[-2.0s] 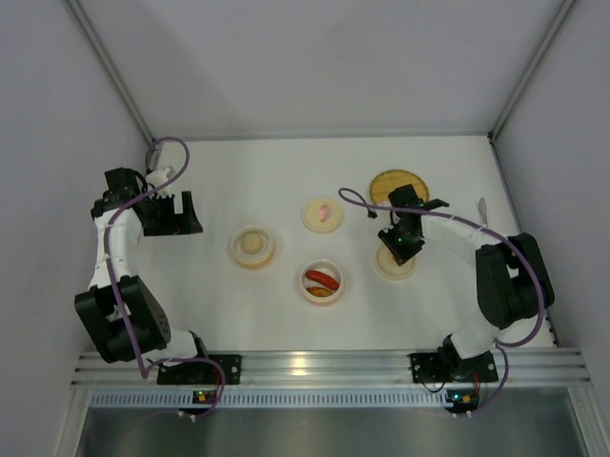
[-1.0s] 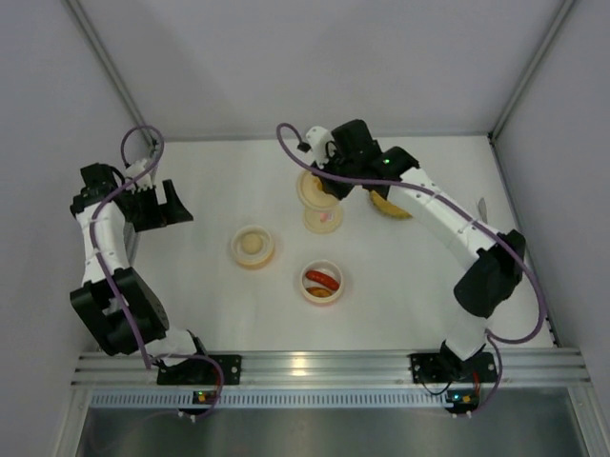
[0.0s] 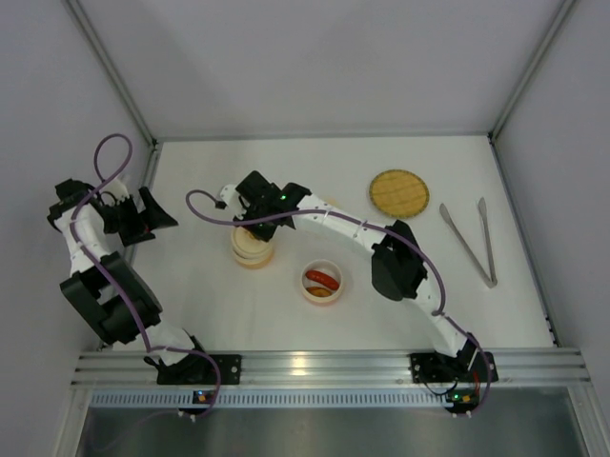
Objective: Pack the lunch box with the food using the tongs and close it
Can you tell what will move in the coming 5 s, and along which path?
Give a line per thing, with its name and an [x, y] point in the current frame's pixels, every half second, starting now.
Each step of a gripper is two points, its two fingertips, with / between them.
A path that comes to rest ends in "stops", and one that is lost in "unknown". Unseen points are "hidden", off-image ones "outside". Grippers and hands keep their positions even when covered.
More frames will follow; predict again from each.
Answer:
cream lid with pink handle: [322, 215] [322, 215] [322, 215] [322, 215] [322, 215] [322, 215] [322, 215] [328, 214] [330, 228] [328, 261] [323, 278]
robot's left gripper: [155, 235]/[177, 222] [154, 236]/[175, 224] [155, 237]/[176, 226] [154, 236]/[177, 228] [153, 234]/[177, 226] [151, 236]/[176, 227] [150, 236]/[175, 227] [150, 236]/[175, 227] [157, 234]/[182, 226] [165, 235]/[191, 230] [164, 235]/[190, 229]
robot's right gripper: [256, 238]/[256, 237] [254, 241]/[256, 237] [250, 244]/[260, 228] [325, 177]/[344, 170] [330, 213]/[344, 211] [321, 214]/[331, 213] [319, 214]/[323, 213] [328, 210]/[329, 210] [330, 233]/[330, 233] [330, 271]/[330, 270] [323, 273]/[323, 272]

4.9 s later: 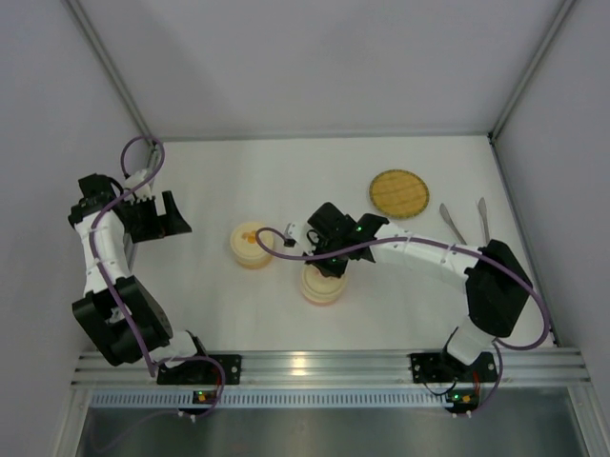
cream lid with orange handle: [252, 241] [252, 241] [252, 241] [252, 241] [252, 241] [252, 241] [252, 241] [253, 242] [251, 239] [248, 234] [244, 229]
robot's left gripper: [164, 235]/[190, 229] [164, 235]/[190, 229] [170, 236]/[196, 230] [207, 239]/[238, 236] [221, 225]/[252, 220] [236, 234]/[264, 232] [241, 235]/[264, 234] [244, 237]/[262, 235] [252, 234]/[259, 234] [255, 231]/[255, 231] [251, 226]/[252, 226]
robot's right gripper: [324, 273]/[324, 273] [320, 276]/[320, 274] [313, 285]/[322, 260] [332, 239]/[354, 212] [343, 235]/[365, 211] [346, 241]/[368, 217] [346, 244]/[368, 221] [346, 244]/[368, 221] [346, 246]/[368, 222] stops

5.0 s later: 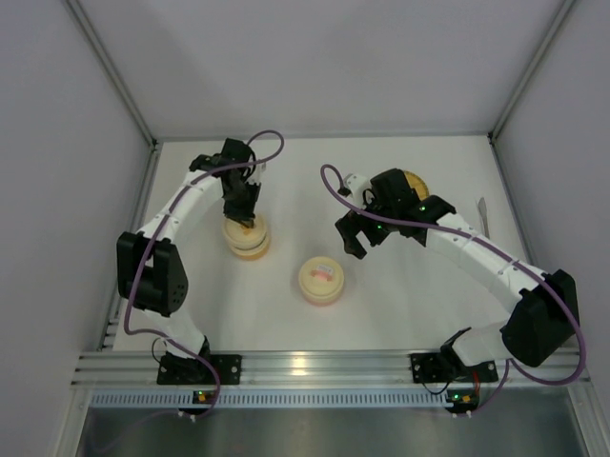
robot's left gripper: [251, 226]/[251, 226] [250, 233]/[251, 233] [249, 228]/[249, 228] [250, 229]/[250, 229] [251, 230]/[252, 230] [252, 232]/[252, 232] [249, 233]/[253, 233] [240, 233]/[263, 235] [218, 202]/[245, 205] [192, 215]/[216, 207] [193, 215]/[216, 206]
robot's right gripper: [346, 249]/[368, 226] [346, 249]/[368, 226] [346, 250]/[367, 226] [346, 250]/[367, 226] [346, 250]/[367, 226] [346, 252]/[367, 229] [346, 252]/[367, 229] [346, 252]/[367, 229] [342, 269]/[359, 243] [327, 295]/[338, 265] [321, 282]/[331, 260]

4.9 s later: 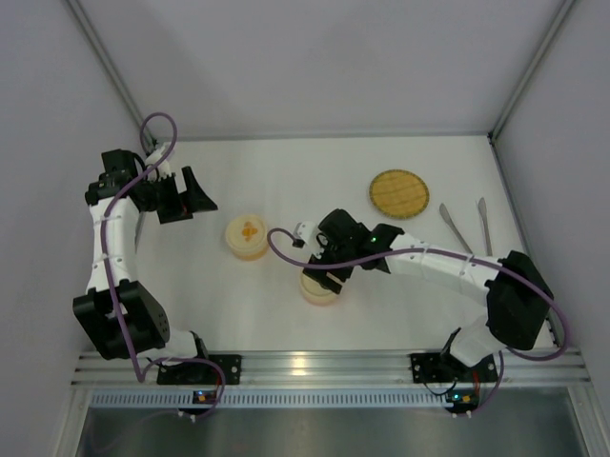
robot's left gripper: [193, 215]/[216, 206] [193, 215]/[216, 207] [193, 218]/[216, 209] [194, 221]/[217, 212] [194, 222]/[217, 213] [198, 223]/[220, 218] [218, 221]/[240, 226] [277, 243]/[304, 255] [289, 265]/[320, 275] [307, 272]/[336, 278] [308, 283]/[337, 286]
robot's right gripper: [323, 285]/[333, 261] [314, 279]/[322, 263] [321, 282]/[326, 274] [322, 279]/[322, 278] [315, 292]/[328, 266] [335, 267]/[336, 231] [342, 262]/[341, 232] [390, 239]/[407, 222] [396, 246]/[414, 230] [396, 250]/[414, 234] [396, 252]/[413, 236]

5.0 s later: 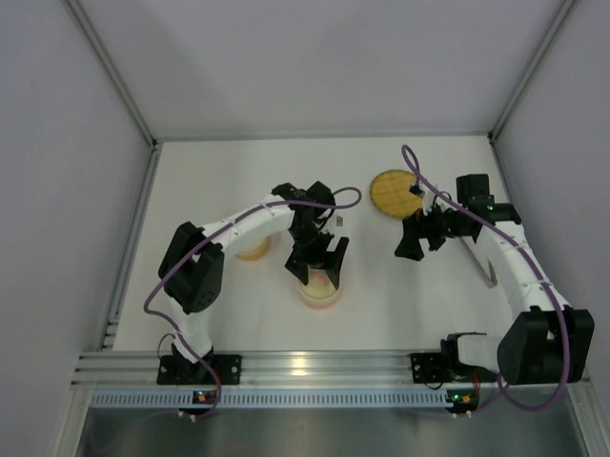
robot's left gripper: [308, 283]/[337, 287] [310, 284]/[334, 288] [313, 280]/[325, 283] [306, 257]/[326, 268] [309, 253]/[322, 271] [326, 246]/[322, 269] [323, 267]/[312, 284] [323, 270]/[314, 282] [325, 272]/[319, 278] [321, 276]/[317, 278] [325, 274]/[311, 281]
robot's right gripper: [396, 252]/[413, 236] [398, 251]/[415, 236] [397, 252]/[414, 238] [397, 253]/[413, 238] [398, 257]/[413, 242] [411, 251]/[429, 240] [416, 255]/[434, 245] stops

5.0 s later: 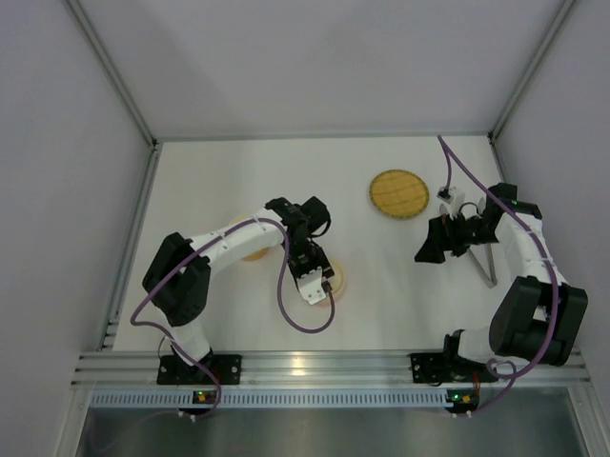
robot's left gripper: [325, 274]/[311, 281] [322, 260]/[314, 267] [337, 258]/[337, 258] [326, 280]/[326, 280] [316, 290]/[316, 290] [299, 232]/[303, 235] [240, 220]/[246, 221] [238, 217]/[255, 221] [238, 220]/[254, 224] [236, 223]/[250, 227] [227, 234]/[239, 236]

